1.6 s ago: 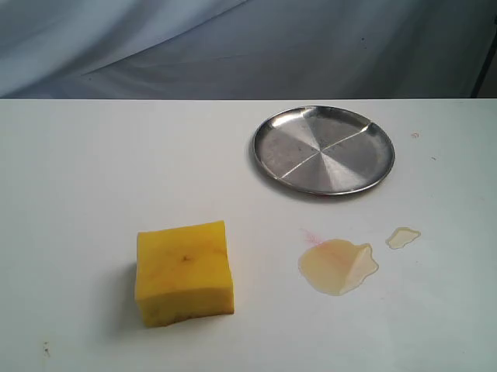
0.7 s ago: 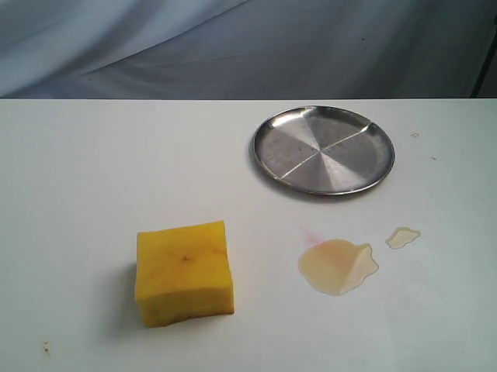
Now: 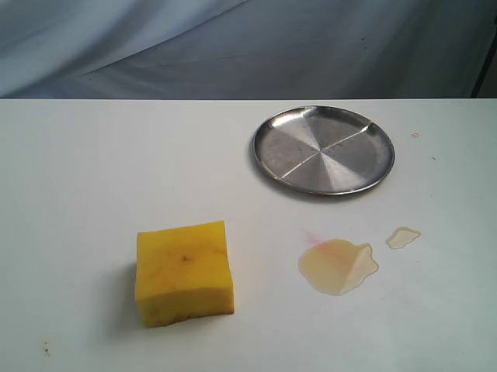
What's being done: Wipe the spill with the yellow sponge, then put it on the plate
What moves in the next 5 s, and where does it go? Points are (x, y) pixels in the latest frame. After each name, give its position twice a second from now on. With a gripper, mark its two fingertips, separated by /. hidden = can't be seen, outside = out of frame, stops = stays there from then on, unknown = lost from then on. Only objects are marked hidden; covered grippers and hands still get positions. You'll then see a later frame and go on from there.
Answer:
robot's right gripper: outside outside outside outside outside (495, 142)/(495, 142) (377, 243)/(377, 243) (251, 212)/(251, 212) (187, 232)/(240, 216) (189, 250)/(243, 238) (189, 263)/(240, 254)

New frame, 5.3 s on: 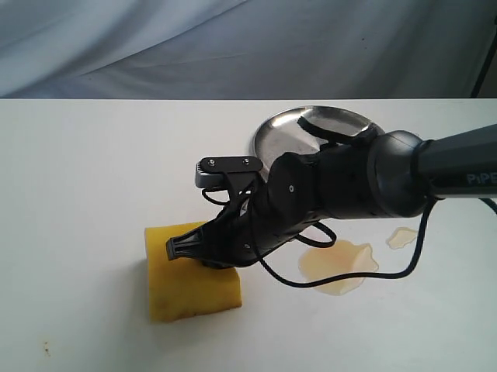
yellow sponge: (192, 270) (212, 236) (338, 219) (435, 198) (455, 219) (462, 234) (438, 233) (415, 233) (396, 238) (377, 244) (359, 250)
robot's right gripper: (207, 258)/(216, 256) (210, 220)/(217, 218) (395, 216)/(401, 216) (459, 187)/(465, 188) (475, 219)/(481, 219) (479, 236)/(485, 237) (456, 229)/(461, 228) (430, 231)/(435, 230) (407, 236)/(411, 235) (387, 241)/(392, 240) (369, 247)/(373, 245)

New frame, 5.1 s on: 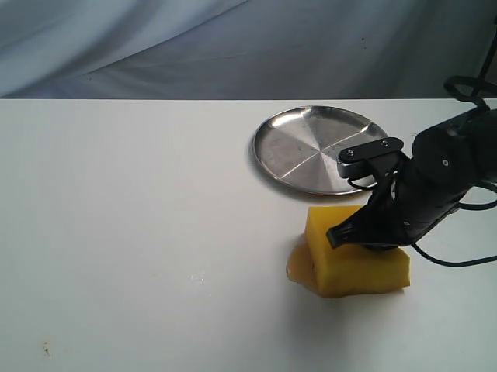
yellow sponge: (356, 251) (342, 253) (329, 253) (317, 254) (303, 260) (272, 267) (242, 267) (220, 268) (181, 272) (142, 277) (128, 255)
robot's right gripper: (367, 247)/(371, 246) (353, 247)/(357, 246) (338, 246)/(343, 245) (327, 248)/(332, 248) (319, 250)/(323, 250) (286, 265)/(290, 264) (255, 259)/(259, 259) (235, 259)/(239, 258) (213, 265)/(218, 265) (167, 267)/(172, 266) (137, 267)/(142, 267)

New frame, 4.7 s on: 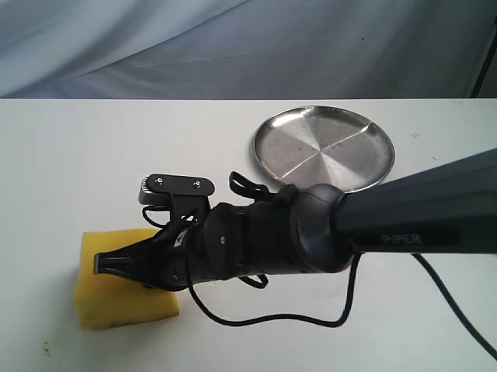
yellow sponge: (127, 278) (130, 239) (152, 193) (252, 114) (356, 83) (360, 105) (344, 118) (334, 128) (333, 137) (344, 148) (376, 152)
robot's right gripper: (140, 268)/(145, 268) (138, 250)/(143, 250) (147, 197)/(152, 197) (276, 117)/(280, 118) (375, 88)/(379, 90) (378, 108)/(381, 110) (356, 111)/(360, 112) (352, 130)/(355, 132) (351, 131)/(355, 132) (349, 143)/(352, 144) (356, 124)/(360, 123)

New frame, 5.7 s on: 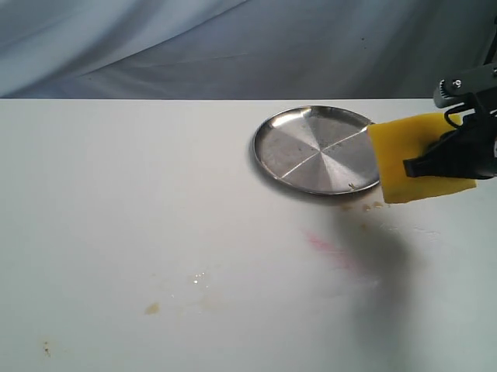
yellow sponge: (421, 158) (401, 181) (405, 178) (394, 215) (375, 222) (275, 250) (208, 266) (165, 276) (236, 258) (321, 239) (408, 226)
robot's right gripper: (436, 149)/(441, 148) (413, 181)/(417, 180) (421, 179)/(425, 180) (418, 218)/(422, 220) (397, 225)/(401, 227) (280, 237)/(283, 238) (208, 274)/(212, 274) (159, 276)/(163, 276) (251, 250)/(255, 251) (343, 233)/(346, 234) (428, 222)/(432, 223)

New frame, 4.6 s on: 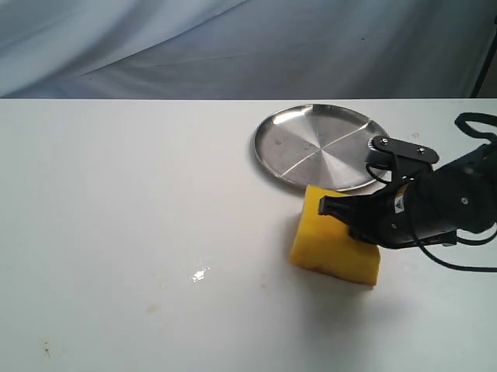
yellow sponge: (337, 236) (405, 225) (373, 223) (324, 207) (330, 160) (331, 137) (325, 150) stops
robot's right gripper: (356, 231)/(359, 232) (451, 213)/(455, 214) (387, 219)/(390, 220) (305, 220)/(309, 221) (311, 129)/(314, 131) (347, 139)/(350, 140) (332, 137)/(360, 150) (357, 53)/(390, 69) outside outside outside

